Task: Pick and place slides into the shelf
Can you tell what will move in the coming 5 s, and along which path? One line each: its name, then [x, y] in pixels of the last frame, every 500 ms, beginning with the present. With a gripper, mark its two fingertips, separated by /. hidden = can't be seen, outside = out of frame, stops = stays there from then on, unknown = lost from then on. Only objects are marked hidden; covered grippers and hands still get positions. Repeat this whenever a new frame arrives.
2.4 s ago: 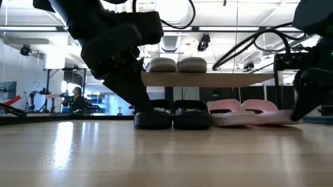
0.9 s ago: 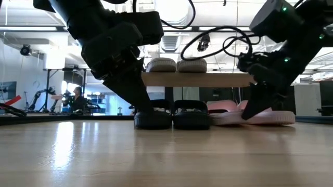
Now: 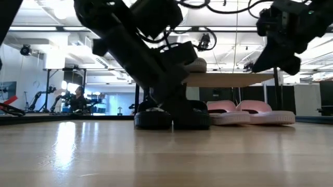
robot's left gripper: [198, 122]/[198, 122] [200, 119]/[200, 119] [176, 119]/[176, 119] [156, 129]/[156, 129] [166, 119]/[166, 119] [140, 120]/[140, 120] [150, 121]/[150, 121] [159, 120]/[159, 120] [178, 112]/[178, 112] [199, 122]/[199, 122] [197, 120]/[197, 120]
robot's right gripper: [252, 71]/[252, 71] [257, 74]/[257, 74] [262, 80]/[262, 80] [263, 84]/[263, 84] [265, 87]/[265, 87] [265, 87]/[265, 87] [265, 87]/[265, 87] [265, 87]/[265, 87] [266, 88]/[266, 88] [268, 84]/[268, 84] [269, 83]/[269, 83]

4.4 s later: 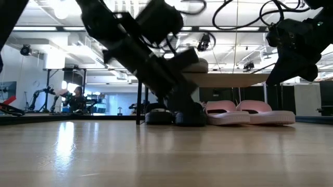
pink slide: [226, 113] [226, 113] [226, 113] [226, 113] [222, 113] [219, 113] stops
pink slide: [263, 113] [263, 113] [263, 113] [263, 113] [263, 113] [263, 113] [263, 113] [263, 113] [263, 113] [260, 113] [254, 112]
robot's left gripper: [200, 116]/[200, 116] [201, 120]/[201, 120] [205, 92]/[205, 92] [180, 110]/[180, 110] [174, 114]/[174, 114] stops
robot's right gripper: [268, 86]/[268, 86] [269, 83]/[269, 83] [280, 88]/[280, 88] [260, 109]/[260, 109] [242, 126]/[242, 126] [230, 117]/[230, 117] [228, 114]/[228, 114] [227, 107]/[227, 107] [277, 108]/[277, 108] [288, 119]/[288, 119] [279, 119]/[279, 119]

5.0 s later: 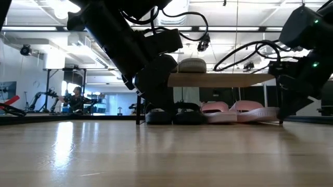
robot's left gripper: [175, 113]/[175, 113] [175, 113]/[175, 113] [175, 113]/[175, 113] [183, 108]/[183, 108] [209, 90]/[209, 90] [229, 51]/[229, 51] outside [145, 10]/[145, 10] [115, 38]/[115, 38] [102, 63]/[102, 63] [98, 91]/[98, 91]
robot's right gripper: [279, 119]/[279, 119] [267, 117]/[267, 117] [259, 117]/[259, 117] [261, 114]/[261, 114] [255, 48]/[255, 48] outside outside [270, 4]/[270, 4] [273, 23]/[272, 23] [264, 48]/[264, 48] [260, 54]/[260, 54]

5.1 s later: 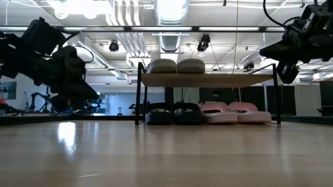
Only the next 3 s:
robot's left gripper: [96, 97]/[96, 97] [89, 119]/[89, 119] [89, 126]/[89, 126] [95, 119]/[95, 119] stops

